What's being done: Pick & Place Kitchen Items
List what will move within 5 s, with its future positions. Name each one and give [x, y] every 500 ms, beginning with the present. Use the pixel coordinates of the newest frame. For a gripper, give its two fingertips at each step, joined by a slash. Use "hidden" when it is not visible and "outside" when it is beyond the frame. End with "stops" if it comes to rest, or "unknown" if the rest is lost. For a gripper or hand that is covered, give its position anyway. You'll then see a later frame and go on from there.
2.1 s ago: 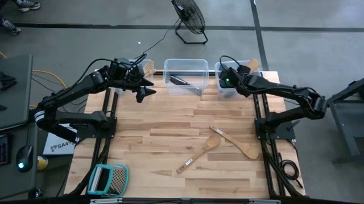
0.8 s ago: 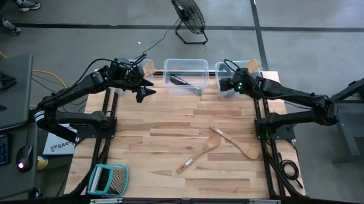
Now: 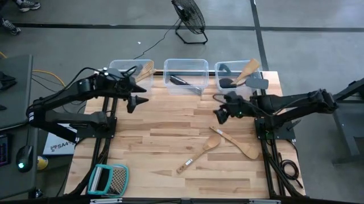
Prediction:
wooden spatula: [236, 143] [236, 143] [236, 143] [236, 143] [236, 143] [236, 143] [236, 144] [236, 144] [237, 143] [240, 139] [236, 135]
robot's left gripper: [147, 91]/[149, 99] [137, 93]/[139, 101] [132, 93]/[135, 101] [131, 93]/[134, 101] [131, 93]/[134, 101] [131, 93]/[134, 101] [131, 93]/[134, 101] [131, 93]/[134, 100] [131, 92]/[134, 100] [131, 92]/[134, 99] [134, 91]/[137, 99]
robot's right gripper: [214, 111]/[219, 107] [213, 133]/[217, 127] [230, 142]/[235, 135] [234, 148]/[239, 141] [241, 148]/[246, 141] [235, 146]/[239, 139] [234, 147]/[238, 140] [235, 144]/[237, 141] [236, 144]/[237, 142] [239, 139]/[240, 138] [236, 136]/[237, 135]

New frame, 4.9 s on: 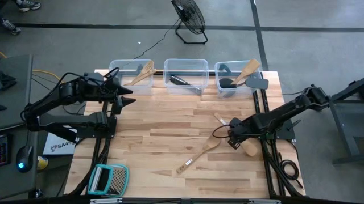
wooden spatula: [237, 136] [230, 133] [212, 124] [201, 108] [201, 98] [201, 90] [199, 93] [194, 95] stops
robot's left gripper: [133, 91]/[136, 99] [140, 90]/[143, 97] [155, 84]/[159, 91] [170, 86]/[172, 92] [179, 83]/[180, 90] [189, 86]/[190, 92] [197, 87]/[199, 94] [197, 88]/[199, 95] [197, 89]/[199, 96] [197, 91]/[199, 97] [197, 93]/[198, 95]
robot's right gripper: [236, 137]/[238, 135] [230, 136]/[232, 134] [214, 129]/[214, 127] [202, 115]/[202, 112] [198, 101]/[198, 99] [199, 96]/[199, 94] [199, 99]/[199, 97] [198, 101]/[197, 99] [191, 100]/[191, 99] [191, 102]/[191, 100] [192, 103]/[192, 101]

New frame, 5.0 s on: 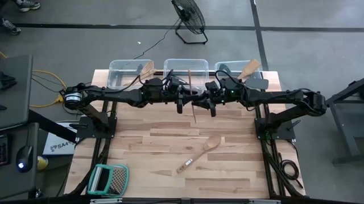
wooden spatula: [192, 96] [192, 97] [183, 93] [167, 74] [151, 63] [140, 63] [136, 67] [132, 69] [133, 70] [135, 73] [137, 74]
robot's left gripper: [197, 93]/[198, 95] [197, 94]/[198, 97] [189, 89]/[189, 92] [172, 69]/[174, 72] [154, 54]/[157, 56] [139, 55]/[142, 56] [137, 62]/[140, 63] [131, 64]/[134, 66] [133, 67]/[136, 69] [133, 68]/[137, 71] [131, 66]/[138, 71]
robot's right gripper: [192, 103]/[192, 101] [195, 109]/[195, 102] [205, 106]/[205, 98] [206, 102]/[207, 95] [206, 91]/[210, 85] [207, 87]/[212, 81] stops

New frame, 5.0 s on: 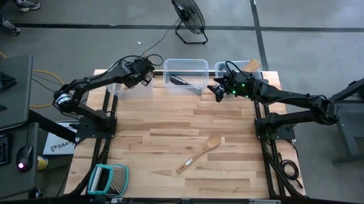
robot's left gripper: [131, 66]/[138, 71] [140, 64]/[147, 68] [153, 71]/[159, 76] [166, 91]/[172, 97] [171, 98]/[176, 104] [169, 98]/[174, 105] [158, 105]/[163, 112] [156, 112]/[160, 120] stops
robot's right gripper: [207, 86]/[213, 80] [208, 88]/[213, 82] [208, 91]/[212, 84] [212, 95]/[215, 87] [217, 110]/[216, 101] [221, 125]/[218, 115] [213, 145]/[209, 135] [206, 151]/[201, 140] [207, 154]/[201, 145] stops

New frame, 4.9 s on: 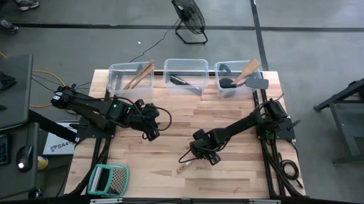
wooden spoon: [200, 153] [200, 153] [200, 152] [206, 144] [214, 128] [208, 103] [203, 89] [197, 81] [191, 82] [188, 83] [187, 84]
robot's left gripper: [156, 114]/[160, 122] [156, 114]/[160, 123] [156, 114]/[160, 122] [156, 113]/[160, 121] [156, 108]/[161, 116] [166, 100]/[170, 108] [178, 86]/[182, 95] [186, 76]/[190, 85] [186, 73]/[191, 82] [187, 73]/[191, 82] [188, 76]/[189, 80]
robot's right gripper: [205, 154]/[201, 147] [207, 153]/[205, 149] [207, 152]/[206, 150] [209, 148]/[208, 146] [218, 131]/[218, 129] [216, 109]/[216, 106] [205, 92]/[205, 89] [201, 83]/[201, 80] [195, 87]/[194, 83] [190, 88]/[190, 85] [191, 88]/[190, 85]

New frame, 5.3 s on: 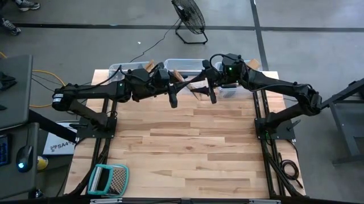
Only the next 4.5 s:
wooden spoon: [187, 84] [183, 81] [172, 72] [161, 65] [150, 59] [145, 57] [142, 58] [135, 61] [129, 64] [125, 66]
robot's left gripper: [188, 77]/[190, 81] [184, 72]/[186, 76] [169, 60]/[173, 63] [153, 56]/[156, 58] [146, 49]/[149, 51] [143, 45]/[146, 47] [142, 50]/[145, 52] [133, 51]/[136, 53] [127, 55]/[130, 57] [124, 58]/[128, 60]
robot's right gripper: [191, 90]/[190, 83] [196, 88]/[195, 77] [201, 78]/[202, 67] [209, 88]/[210, 80] [215, 97]/[216, 91] [220, 106]/[221, 100] [224, 106]/[224, 101] [226, 107]/[226, 102] [229, 104]/[229, 100] [228, 105]/[229, 100]

